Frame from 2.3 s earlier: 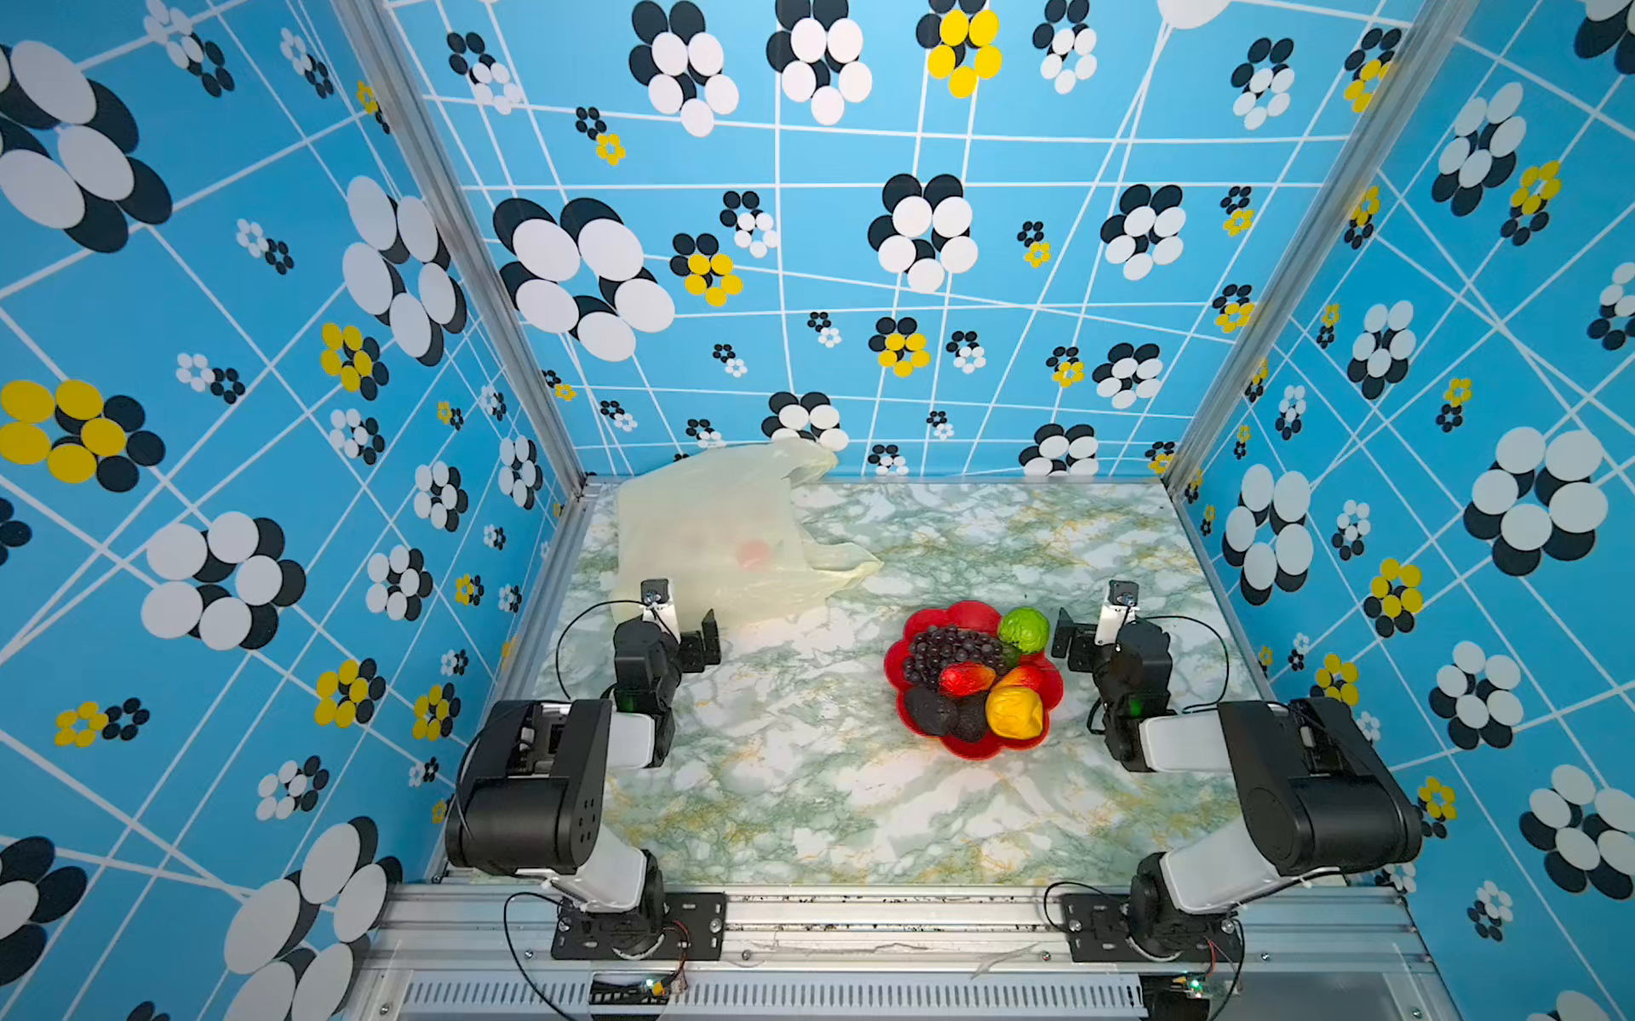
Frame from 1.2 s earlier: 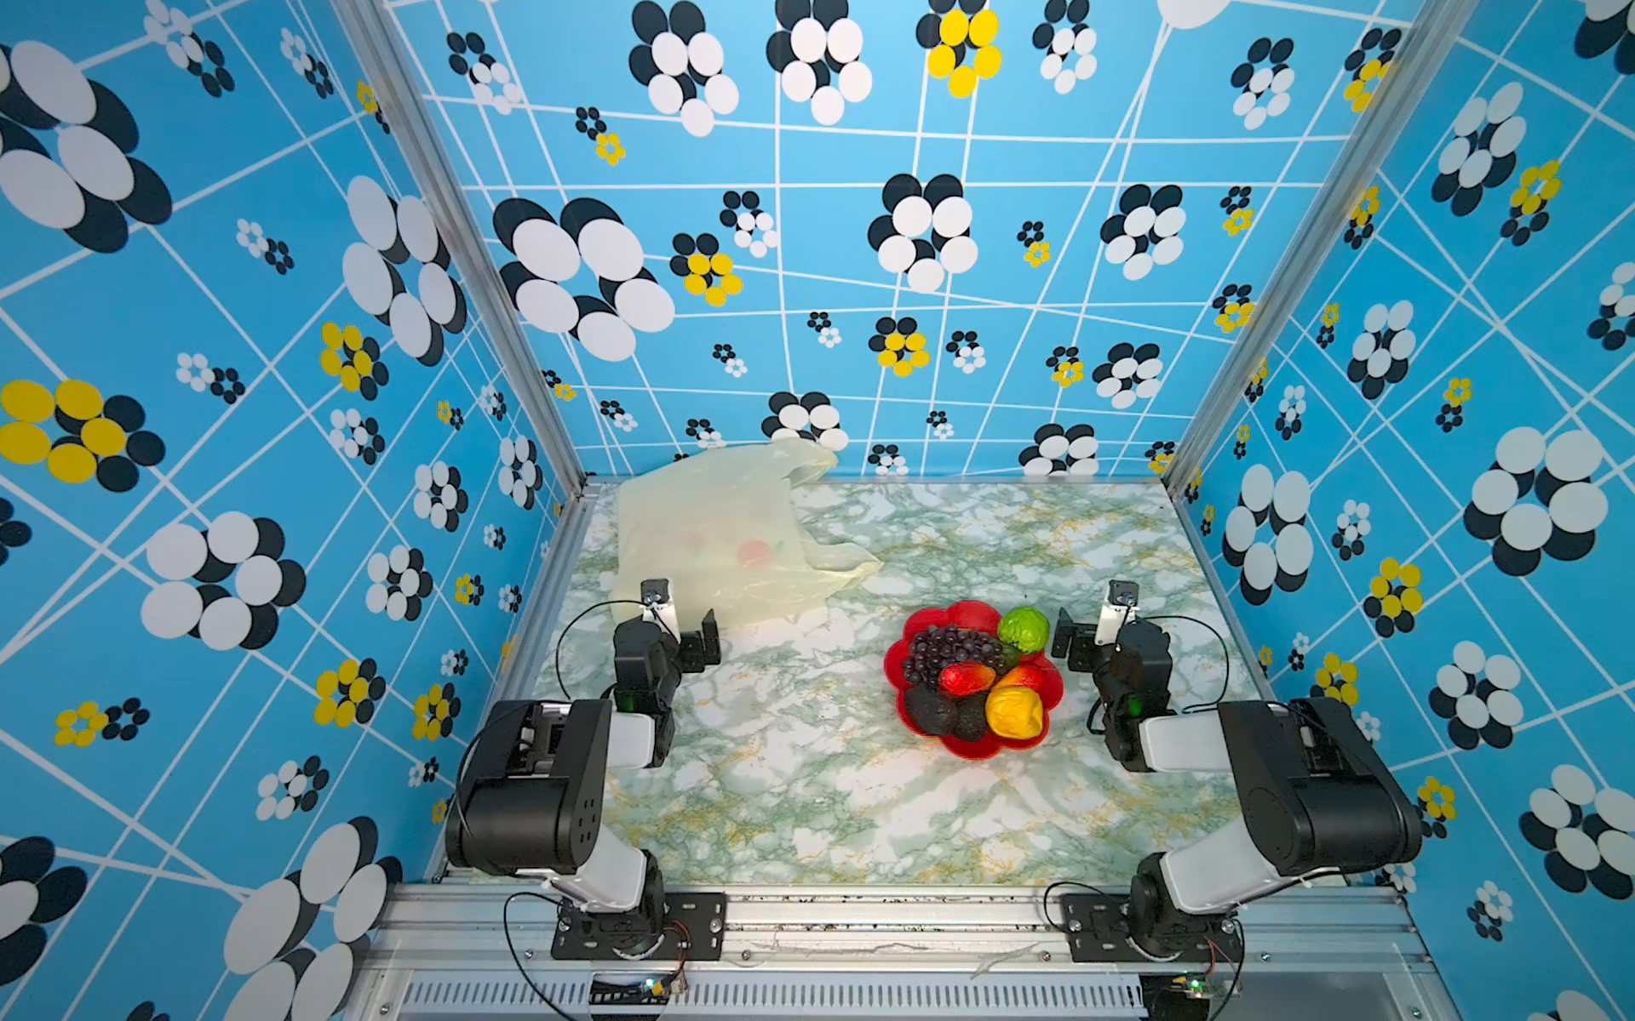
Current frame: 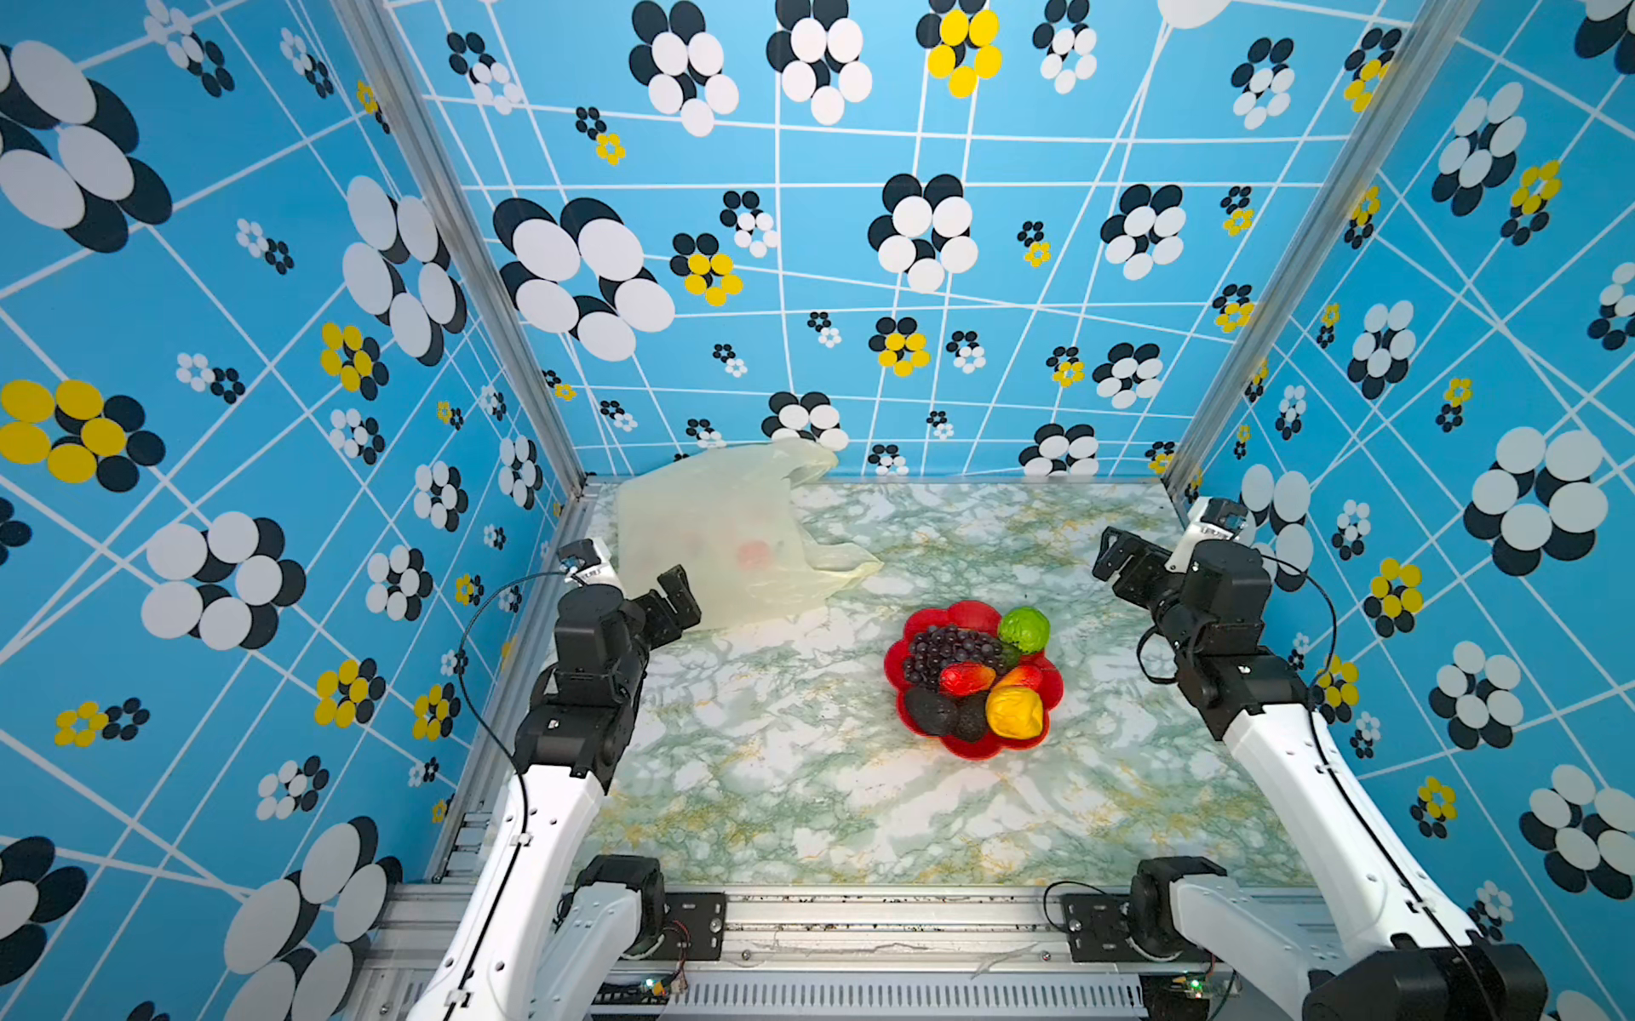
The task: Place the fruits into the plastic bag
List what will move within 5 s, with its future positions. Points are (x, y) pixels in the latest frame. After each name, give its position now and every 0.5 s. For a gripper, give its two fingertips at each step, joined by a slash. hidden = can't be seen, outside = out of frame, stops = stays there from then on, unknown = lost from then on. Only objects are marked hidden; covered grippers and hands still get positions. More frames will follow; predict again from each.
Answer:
translucent plastic bag: (728, 533) (728, 533) (728, 533) (724, 533) (723, 532) (723, 531) (727, 522) (793, 516) (797, 568) (800, 576) (805, 579)
robot's left gripper: (622, 594)/(685, 569) (670, 620)/(720, 585) (755, 612)/(795, 567) (821, 608)/(847, 555) (839, 600)/(853, 545) (847, 593)/(856, 551) (850, 565)/(851, 565) (833, 552)/(833, 552) (816, 603)/(817, 603) (809, 610)/(809, 610) (796, 617)/(807, 614)
robot's right gripper: (1107, 532)/(1169, 560) (1058, 556)/(1105, 587) (1038, 556)/(1079, 590) (1039, 556)/(1078, 591) (1040, 560)/(1079, 595) (1042, 560)/(1081, 596) (1045, 559)/(1083, 596) (1000, 543)/(1044, 566) (913, 590)/(968, 586) (885, 621)/(934, 605) (895, 582)/(897, 582)

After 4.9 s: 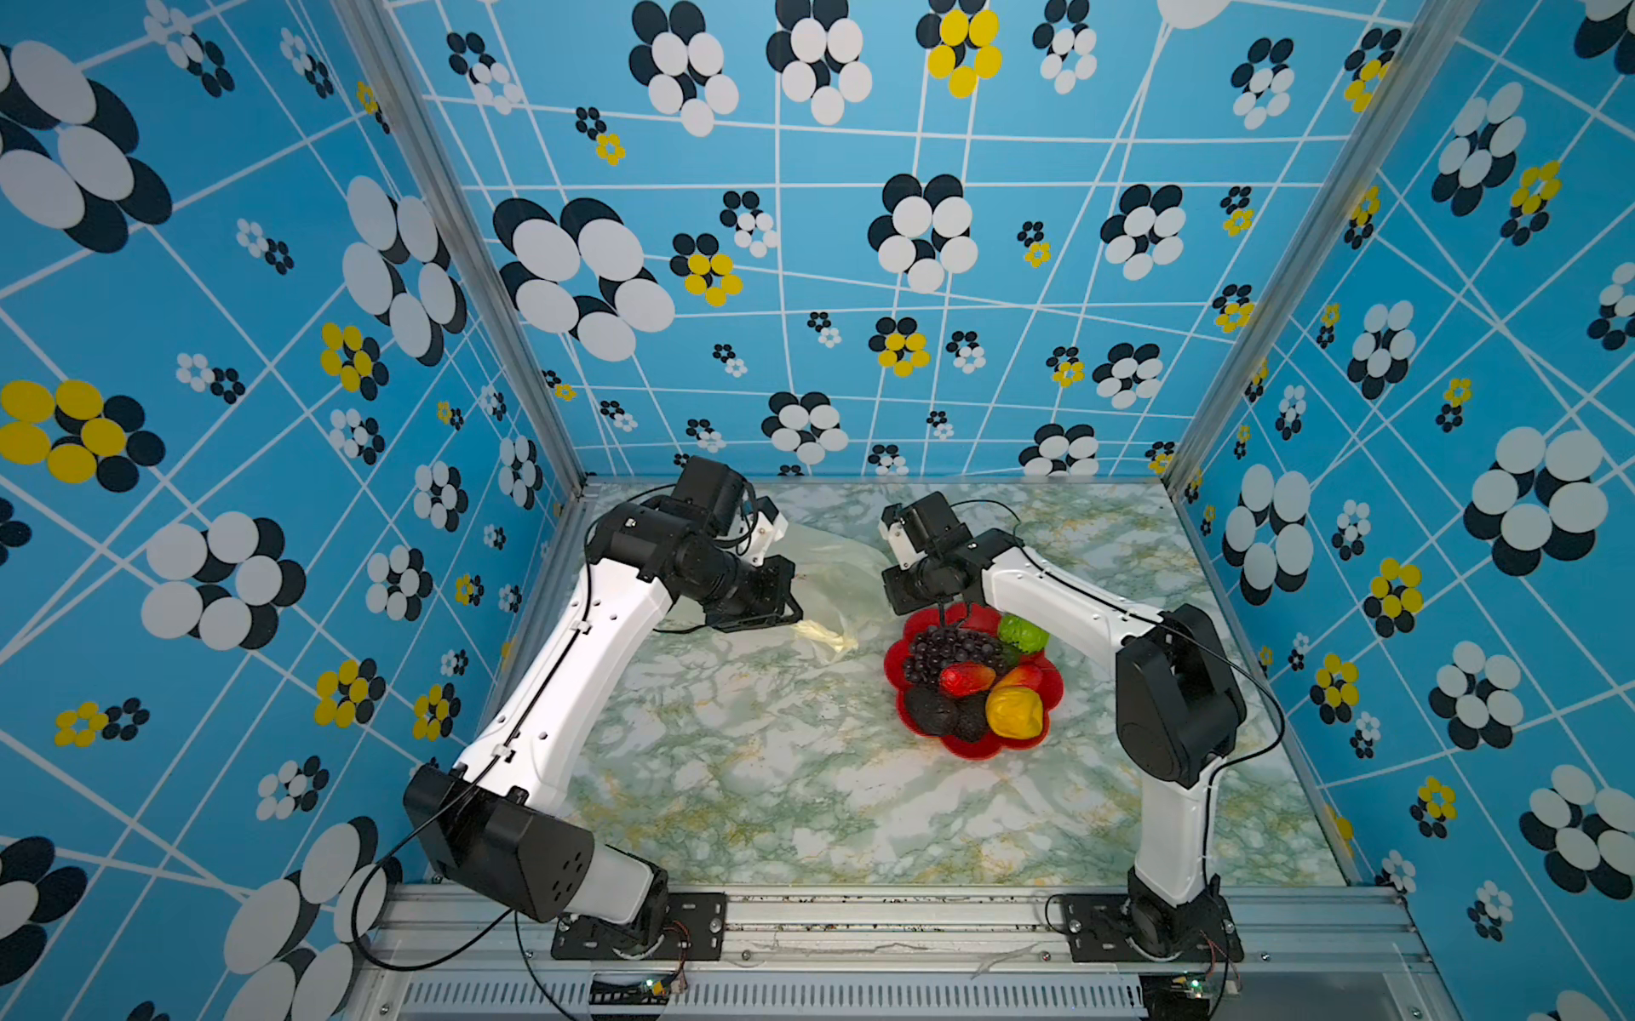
translucent plastic bag: (802, 579) (838, 550) (854, 546) (843, 556) (835, 560) (830, 562) (818, 525) (802, 465) (796, 458) (818, 475) (820, 411)
robot's left gripper: (805, 616)/(805, 616) (727, 596)/(784, 575) (757, 717)/(815, 700) (764, 702)/(815, 689) (795, 702)/(839, 694) (810, 716)/(832, 712) (780, 645)/(780, 645) (791, 453)/(791, 453) (774, 660)/(774, 660) (772, 482)/(772, 482) (859, 460)/(859, 460)
robot's right gripper: (892, 592)/(897, 590) (933, 486)/(935, 486) (935, 505)/(937, 505) (915, 515)/(916, 515) (912, 522)/(913, 523) (909, 523)/(911, 523) (945, 514)/(947, 514) (936, 380)/(937, 380) (926, 573)/(927, 573) (910, 403)/(912, 403) (966, 335)/(967, 334)

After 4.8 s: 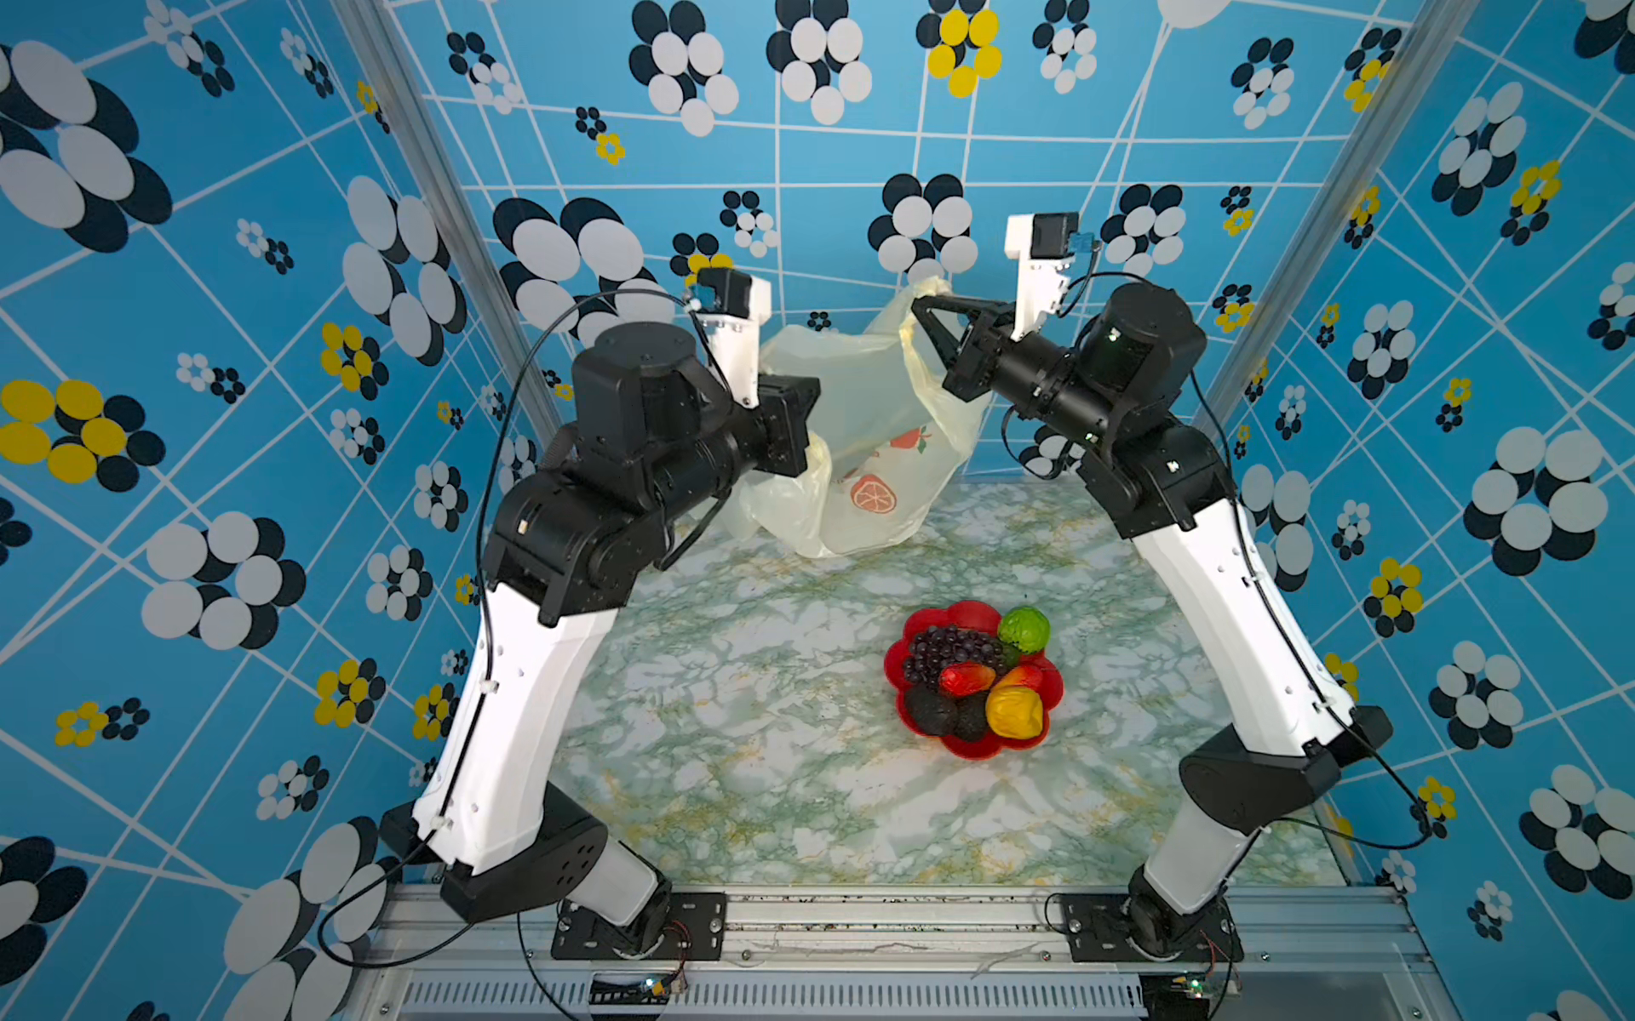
translucent plastic bag: (843, 434) (799, 411) (815, 509) (863, 539) stops
round green fruit: (1024, 628) (1024, 628) (1024, 628) (1024, 628) (1024, 628) (1024, 628) (1024, 628) (1024, 629) (1024, 630) (1037, 604) (1017, 575)
robot's left gripper: (827, 393)/(827, 393) (821, 548)/(821, 548) (798, 586)/(798, 586) (818, 598)/(818, 598) (829, 600)/(829, 600) (835, 602)/(835, 602) stops
robot's right gripper: (916, 302)/(917, 302) (933, 471)/(934, 470) (923, 518)/(924, 519) (940, 504)/(960, 507) (987, 503)/(1048, 513) (1020, 588)/(1086, 599) (1009, 616)/(1064, 628) (999, 625)/(1055, 639) (1003, 627)/(1039, 637) (1015, 601)/(1052, 611) (1005, 556)/(1035, 574)

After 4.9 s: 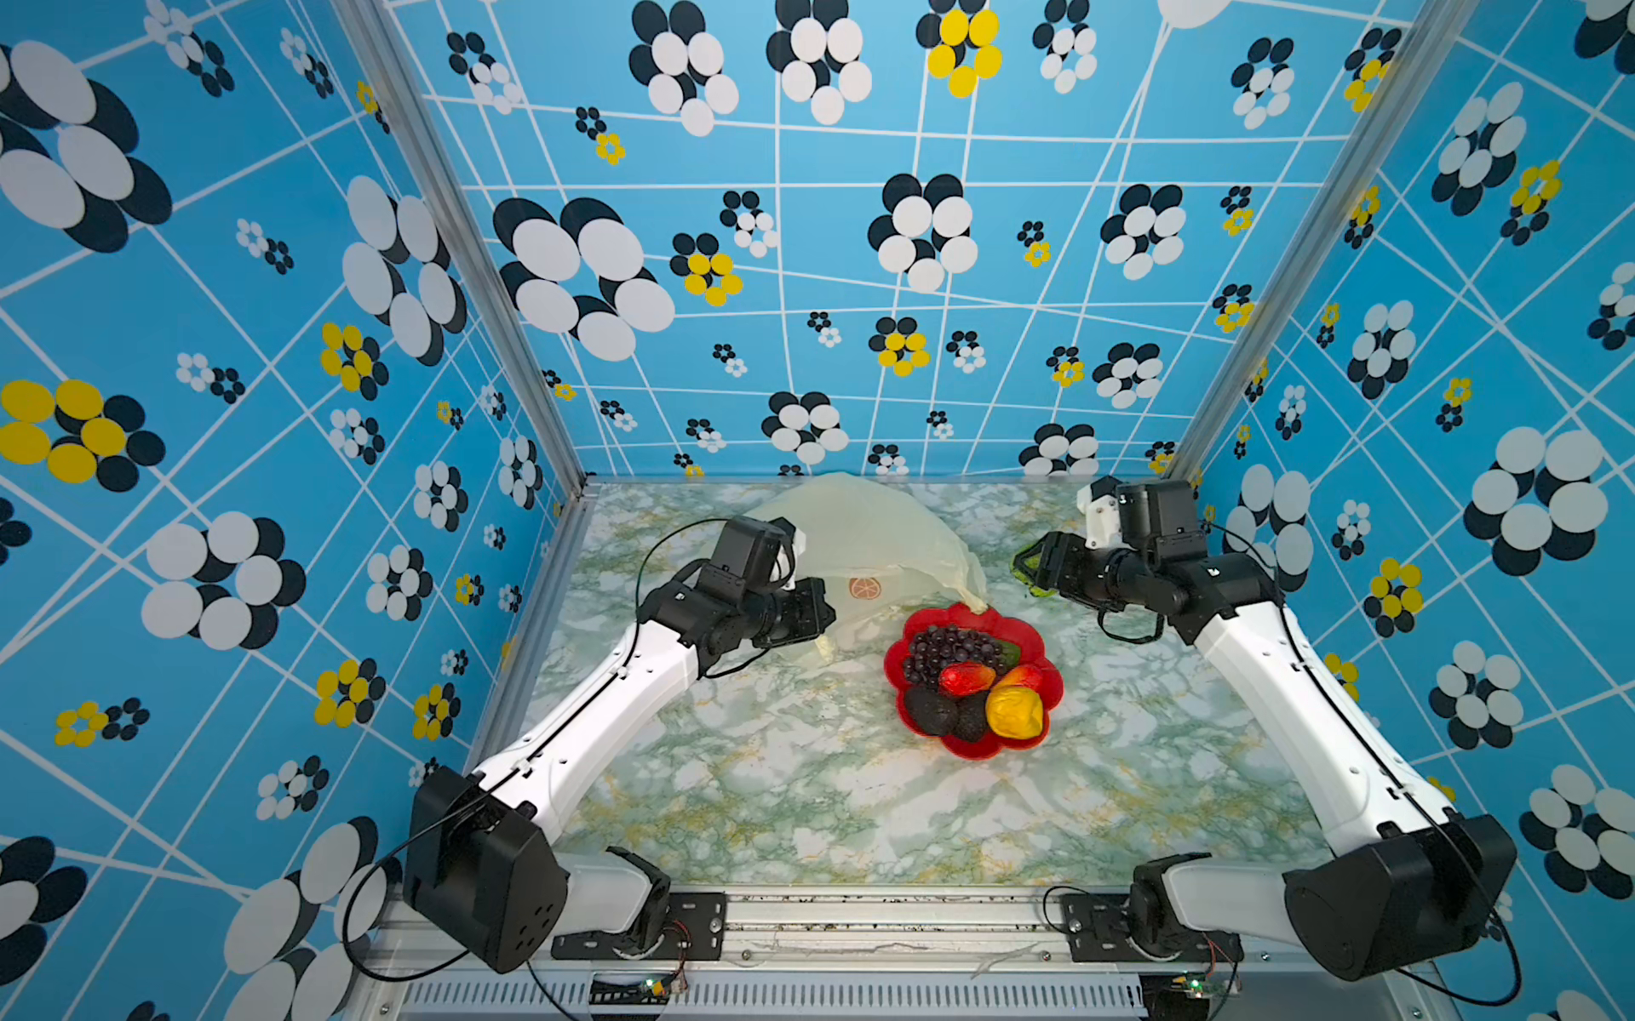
round green fruit: (1035, 572) (948, 587) (884, 615) (869, 605) hidden hidden hidden hidden hidden hidden hidden
robot's left gripper: (836, 614)/(836, 614) (841, 613)/(841, 613) (847, 615)/(847, 615) (870, 623)/(870, 623) (883, 623)/(883, 623) (872, 627)/(872, 627) stops
robot's right gripper: (1017, 561)/(1051, 576) (931, 577)/(957, 595) (864, 607)/(889, 626) (822, 594)/(846, 613) (802, 573)/(828, 604) (815, 583)/(847, 608) (874, 599)/(918, 608) (958, 656)/(1015, 659) (993, 729)/(1056, 728) (991, 723)/(1041, 722) (1005, 714)/(1032, 713)

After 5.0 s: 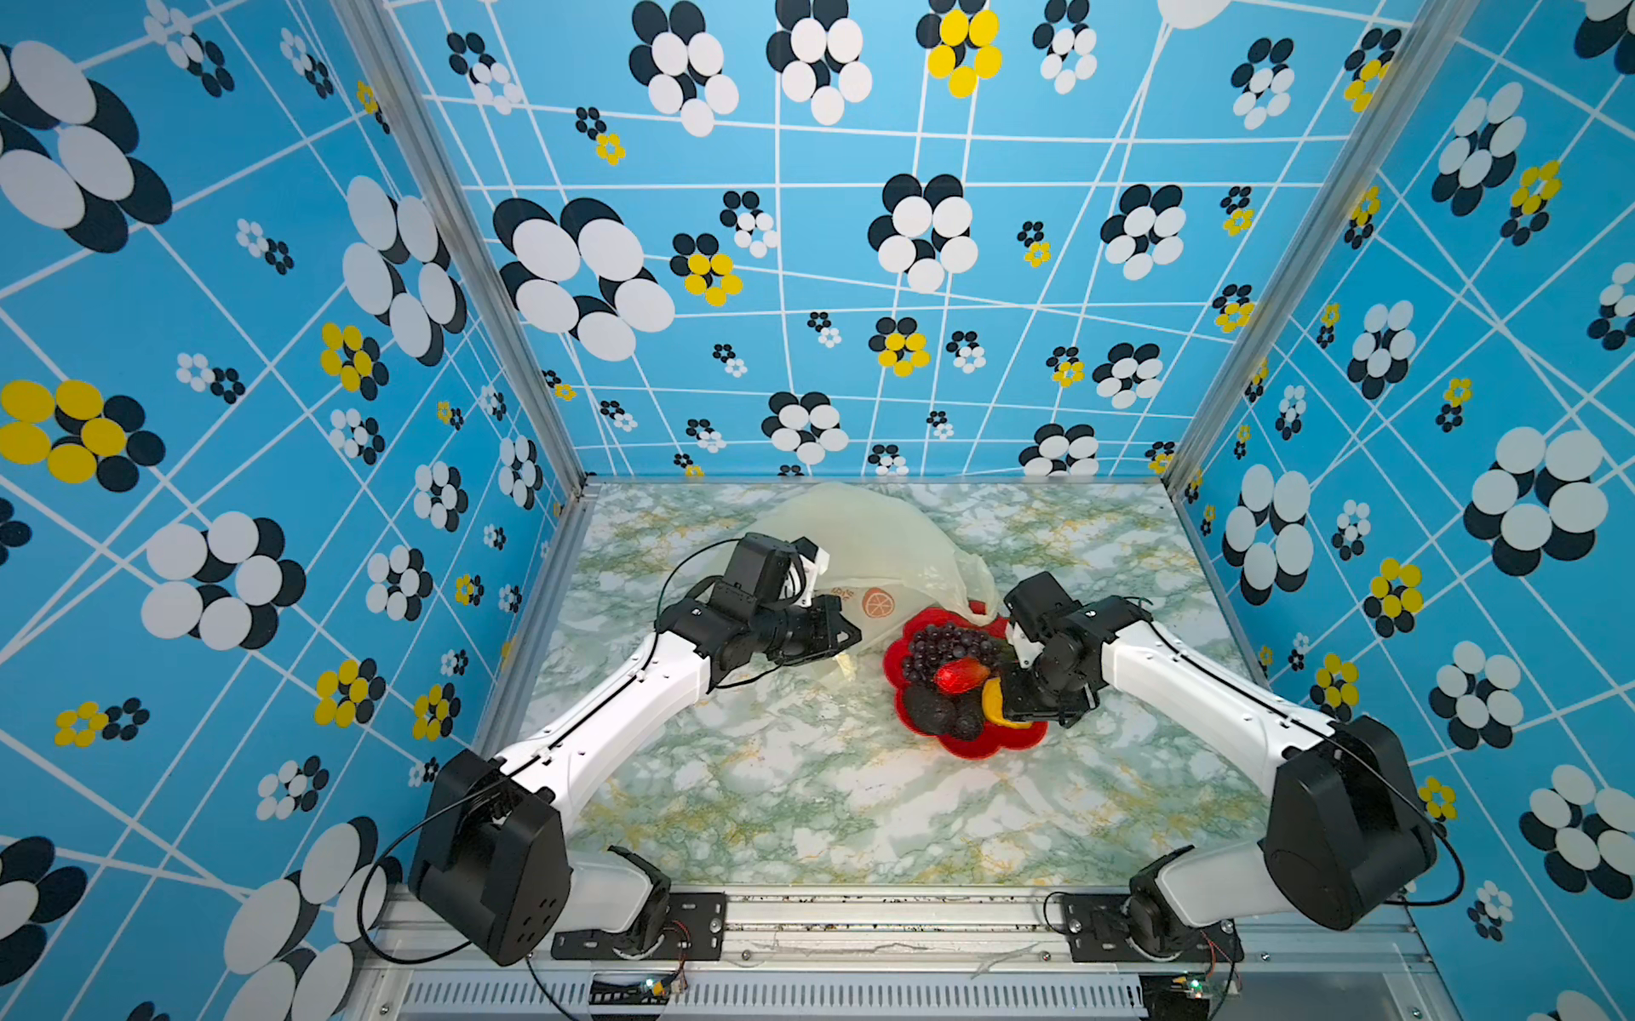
yellow fruit: (1009, 702) (1009, 704) (1012, 704) (1016, 684) (934, 647) hidden hidden hidden hidden hidden hidden
robot's right gripper: (1005, 714)/(1032, 713) (990, 706)/(1054, 708) (989, 702)/(1038, 705) (998, 694)/(1037, 697) (933, 636)/(964, 649) (829, 621)/(854, 635) (793, 569)/(828, 601) (856, 588)/(905, 606) (950, 663)/(1009, 661) (925, 676)/(982, 663) (925, 677)/(977, 661)

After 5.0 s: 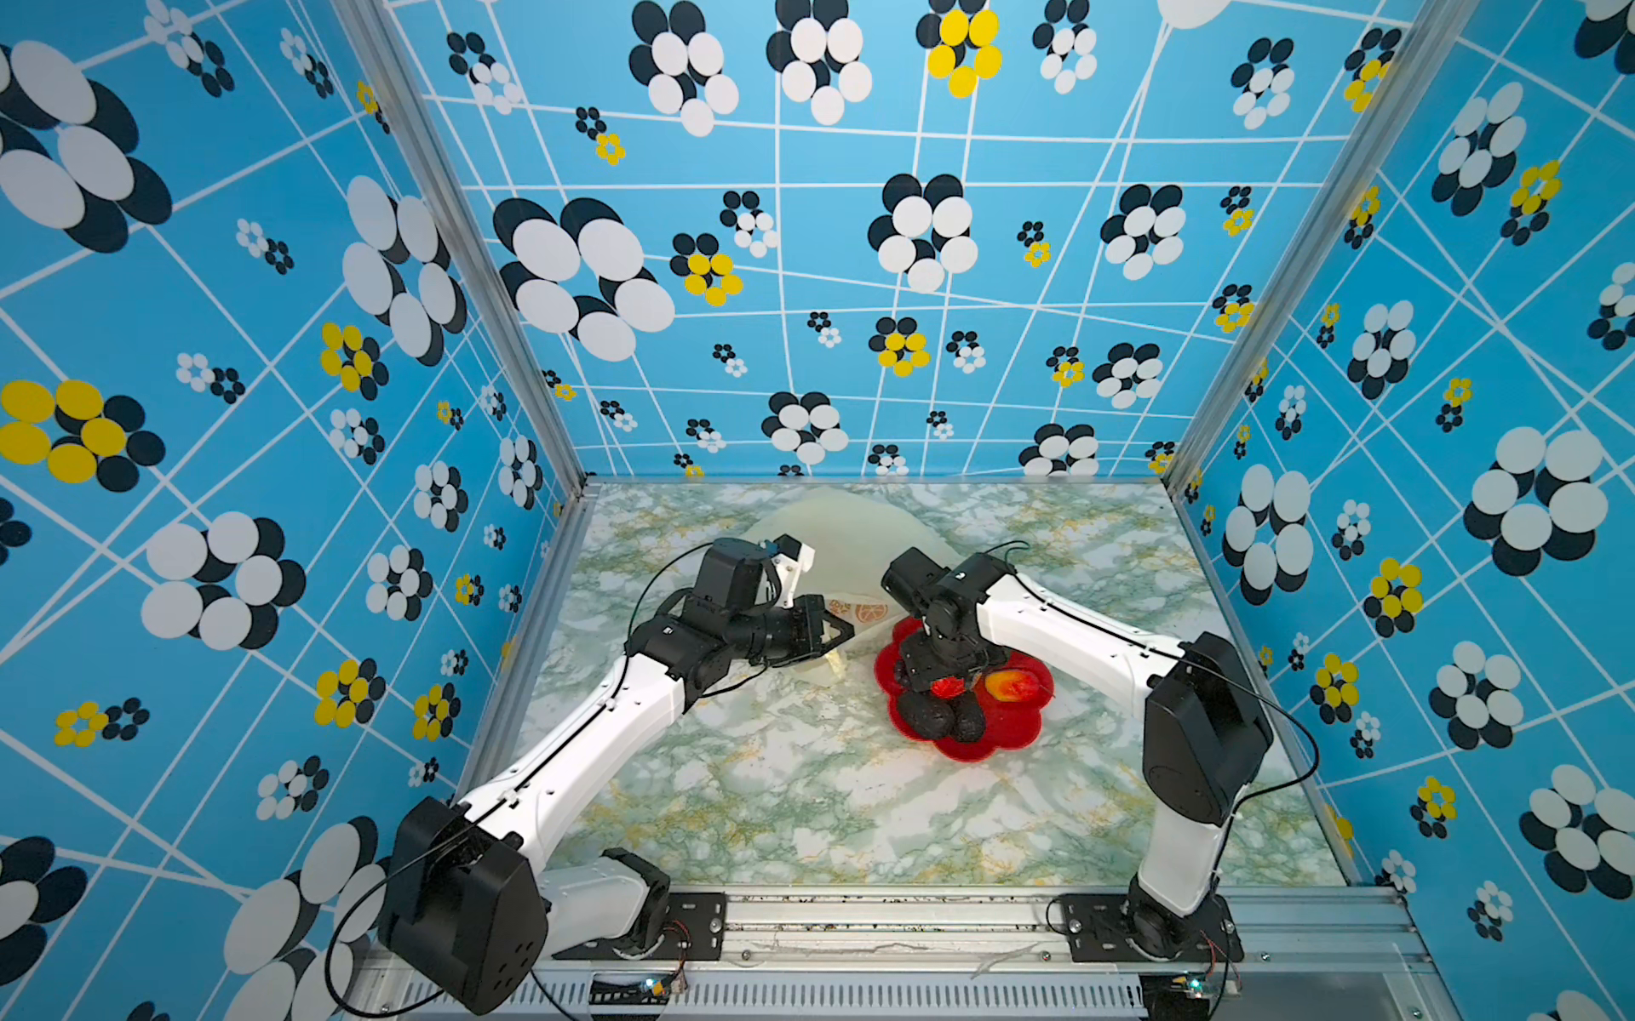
red strawberry: (953, 682) (953, 687) hidden hidden hidden (853, 636) hidden hidden hidden hidden hidden
robot's right gripper: (925, 677)/(977, 661) (929, 687)/(984, 668) (943, 678)/(974, 668) (929, 646)/(959, 642) (840, 627)/(861, 632) (814, 602)/(836, 608) (824, 556)/(873, 565) (909, 627)/(967, 623) (943, 710)/(999, 702) (925, 718)/(971, 713) (913, 720)/(955, 715)

